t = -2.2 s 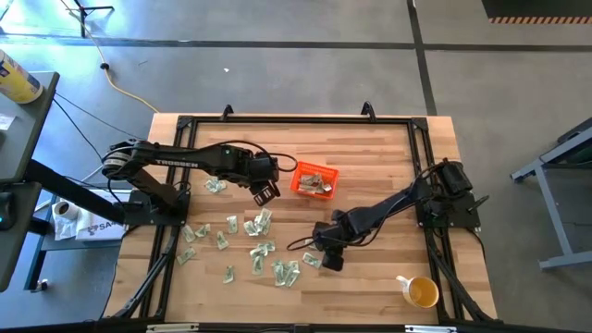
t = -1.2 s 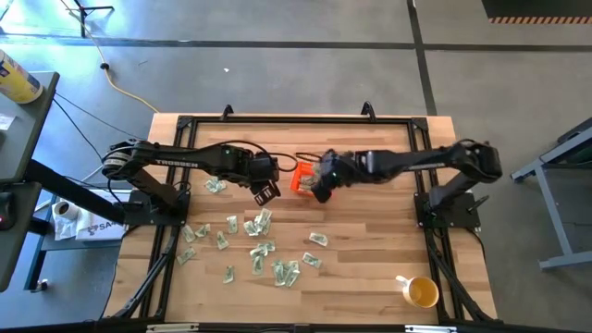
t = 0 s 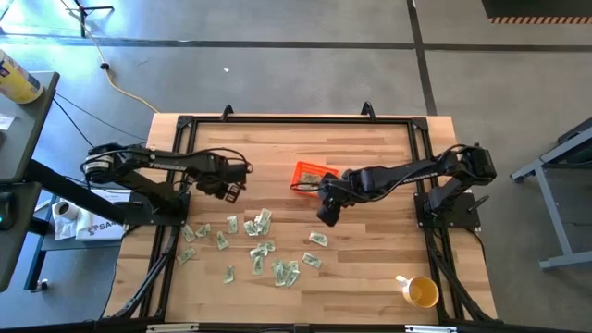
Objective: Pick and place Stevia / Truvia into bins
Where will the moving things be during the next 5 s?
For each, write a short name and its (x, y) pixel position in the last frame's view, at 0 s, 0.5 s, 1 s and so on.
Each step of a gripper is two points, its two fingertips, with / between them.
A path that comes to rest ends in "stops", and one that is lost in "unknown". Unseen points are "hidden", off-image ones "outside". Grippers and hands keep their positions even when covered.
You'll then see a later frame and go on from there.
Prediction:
robot's left gripper: (211, 188)/(220, 192) (209, 187)/(218, 190) (210, 191)/(219, 194) (213, 194)/(221, 199) (211, 192)/(219, 196) (216, 193)/(218, 194) (228, 180)/(230, 181) (298, 182)/(298, 183) (302, 184)/(304, 190) (269, 177)/(277, 192) (255, 178)/(262, 191)
robot's right gripper: (324, 207)/(331, 197) (324, 202)/(331, 192) (324, 200)/(331, 191) (324, 200)/(331, 190) (324, 198)/(331, 189) (324, 198)/(331, 188) (324, 195)/(332, 186) (350, 212)/(359, 204) (339, 236)/(345, 226) (322, 250)/(324, 238) (320, 245)/(323, 234)

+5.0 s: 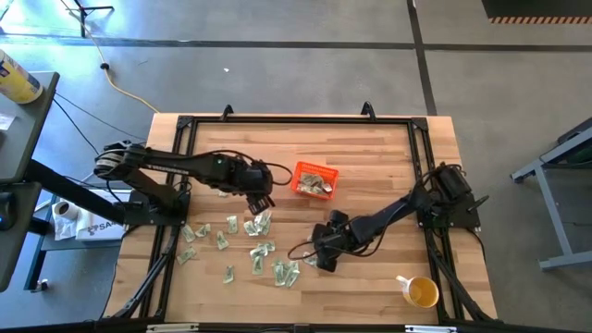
green sweetener packet: (317, 240) hidden (307, 184) stops
green sweetener packet: (225, 189) hidden hidden hidden hidden hidden hidden (314, 179) stops
robot's left gripper: (255, 178)/(262, 191) (244, 180)/(252, 191) (209, 186)/(220, 193) (214, 186)/(226, 191) (221, 181)/(230, 186) (237, 174)/(238, 175) (289, 165)/(290, 166) (307, 171)/(310, 178) (271, 179)/(275, 189) (256, 190)/(260, 199) (250, 190)/(254, 200)
robot's right gripper: (320, 245)/(323, 234) (314, 208)/(315, 208) (318, 189)/(321, 187) (310, 192)/(324, 180) (310, 191)/(325, 179) (308, 189)/(323, 176) (350, 202)/(365, 191) (341, 221)/(353, 207) (320, 257)/(325, 239) (317, 268)/(321, 250) (311, 261)/(314, 253)

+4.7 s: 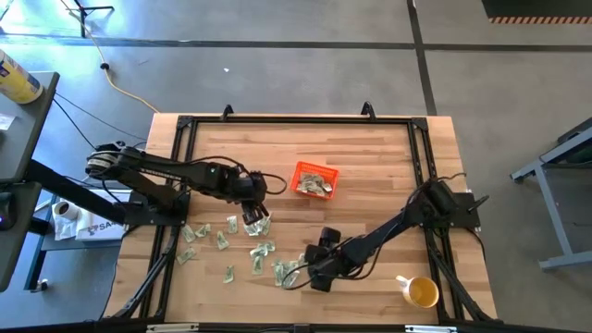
green sweetener packet: (306, 260) hidden hidden hidden hidden hidden (309, 179) hidden (309, 179) stops
green sweetener packet: (232, 224) (232, 224) (232, 224) (232, 224) hidden hidden hidden (316, 183) stops
robot's left gripper: (256, 191)/(260, 201) (241, 189)/(246, 199) (217, 198)/(225, 204) (208, 213)/(215, 219) (226, 221)/(235, 225) (229, 220)/(237, 224) (246, 200)/(247, 201) (299, 169)/(300, 171) (298, 181)/(301, 189) (257, 196)/(262, 207) (236, 202)/(241, 212)
robot's right gripper: (313, 266)/(316, 250) (310, 250)/(310, 249) (313, 197)/(313, 197) (317, 190)/(324, 180) (313, 194)/(326, 175) (314, 191)/(326, 173) (322, 175)/(337, 161) (342, 206)/(356, 191) (335, 243)/(345, 226) (308, 273)/(308, 254) (291, 280)/(292, 263)

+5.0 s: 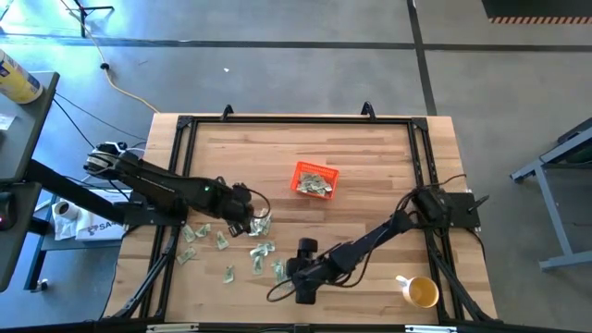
green sweetener packet: (291, 277) (289, 276) hidden (302, 262) stops
green sweetener packet: hidden (288, 270) hidden hidden hidden hidden hidden (326, 183) (324, 181) (322, 177) (326, 184)
robot's left gripper: (236, 202)/(241, 212) (234, 201)/(239, 212) (234, 199)/(239, 209) (234, 198)/(239, 209) (224, 211)/(230, 220) (239, 215)/(243, 225) stops
robot's right gripper: (291, 280)/(292, 263) (296, 282)/(298, 270) (297, 258)/(297, 258) (322, 184)/(322, 184) (313, 181)/(321, 171) (310, 227)/(312, 212) (305, 191)/(305, 189) (301, 192)/(301, 192) (306, 185)/(306, 185) (303, 176)/(303, 176) (318, 180)/(318, 180)

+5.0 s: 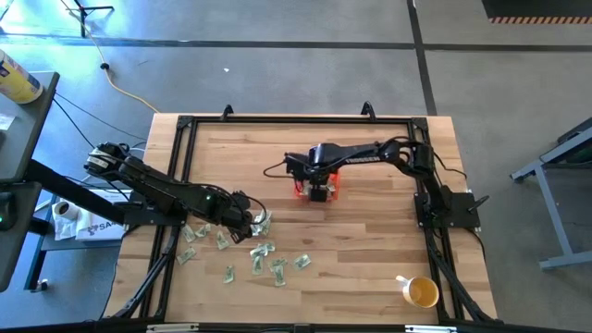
orange plastic basket: (316, 184) (315, 185) (315, 185) (315, 185) (316, 185) (316, 187) (320, 186) (326, 183) (332, 180) (332, 184) (331, 188)
green sweetener packet: hidden hidden (320, 188) hidden (321, 188) hidden hidden hidden (338, 182) (337, 186) (336, 189)
green sweetener packet: hidden (323, 190) (323, 190) (323, 190) (323, 190) (324, 191) (328, 190) (334, 186) (339, 183) (339, 187) (339, 191)
green sweetener packet: (326, 184) (326, 187) (325, 187) (325, 187) (325, 187) (325, 188) (329, 186) (334, 183) (339, 180) (339, 184) (339, 187)
robot's right gripper: (318, 180)/(318, 180) (310, 197)/(310, 197) (303, 191)/(303, 191) (299, 197)/(299, 197) (305, 194)/(305, 193) (305, 196)/(305, 196) (311, 202)/(311, 202) (314, 206)/(314, 206) (323, 186)/(323, 186) (337, 179)/(337, 179) (338, 199)/(338, 199)

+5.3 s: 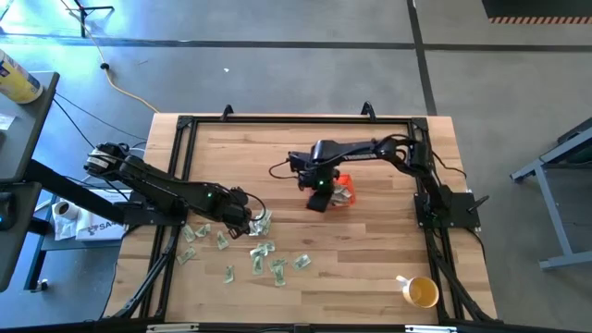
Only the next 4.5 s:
robot's right gripper: (324, 207)/(324, 206) (328, 188)/(328, 188) (316, 183)/(316, 183) (315, 175)/(315, 175) (308, 192)/(308, 192) (328, 182)/(328, 182) (318, 192)/(318, 192) (326, 187)/(326, 187) (321, 188)/(321, 188) (311, 246)/(310, 239)

